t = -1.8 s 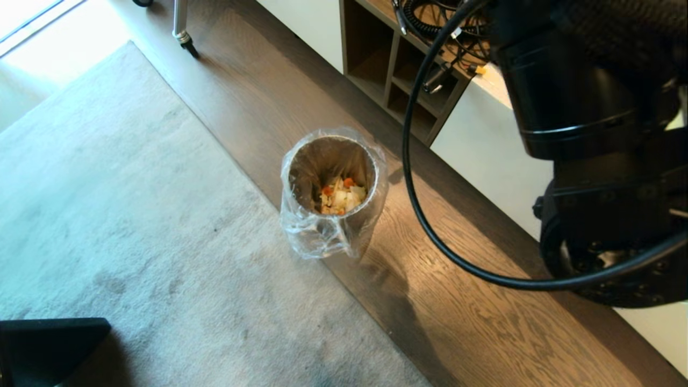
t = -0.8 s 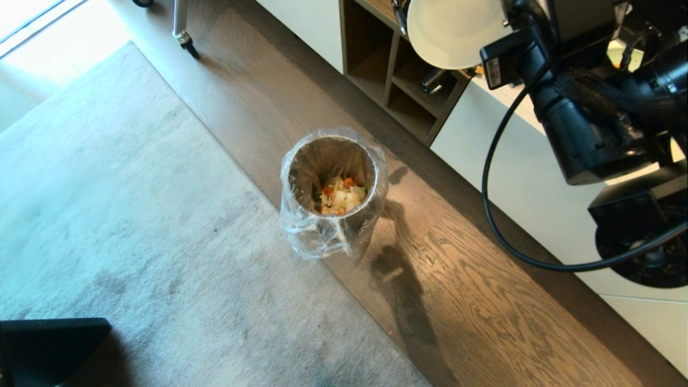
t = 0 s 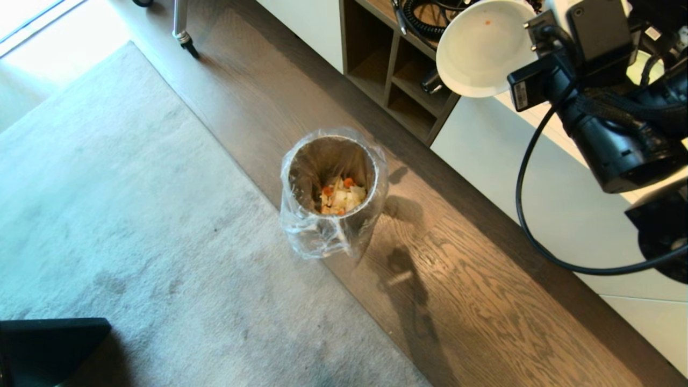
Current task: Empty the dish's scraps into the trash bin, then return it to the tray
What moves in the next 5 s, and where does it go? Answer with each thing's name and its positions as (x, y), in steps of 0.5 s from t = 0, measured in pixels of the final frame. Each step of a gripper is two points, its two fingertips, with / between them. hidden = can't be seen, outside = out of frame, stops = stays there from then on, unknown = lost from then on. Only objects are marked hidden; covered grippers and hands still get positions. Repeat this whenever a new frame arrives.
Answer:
white bowl: (487, 47) (490, 89) (509, 193) (546, 285) (549, 299) (576, 332) (603, 364) (626, 386) (639, 386) (651, 386) (656, 386)
robot's right gripper: (536, 22)/(538, 20) (532, 55)/(534, 54) (539, 159)/(540, 157) (572, 254)/(573, 252) (577, 265)/(578, 264) (608, 282)/(610, 281) (653, 351)/(655, 350) outside outside outside outside

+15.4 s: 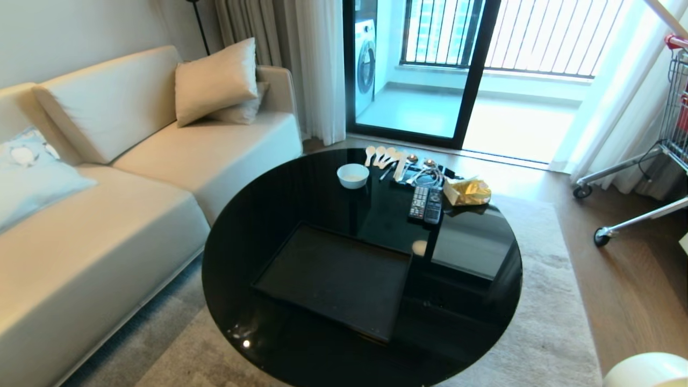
white bowl: (658, 386) (658, 386) (658, 386) (659, 386) (657, 374) (547, 281) (412, 268) (371, 279) (366, 280) (371, 288) (377, 288)
robot's right gripper: outside outside outside outside outside (582, 255)/(583, 254) (428, 248)/(428, 247) (395, 266)/(396, 266) (390, 274)/(391, 274) (395, 285)/(396, 285) (393, 283)/(408, 285)

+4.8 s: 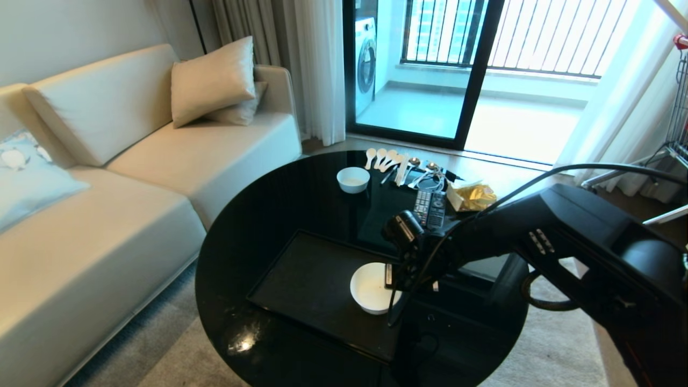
robot's right gripper: (399, 284)/(402, 284) (389, 281)/(416, 284) (388, 258)/(426, 261) (421, 228)/(458, 225) (504, 225)/(506, 225) (636, 227)/(638, 228) outside outside outside outside outside

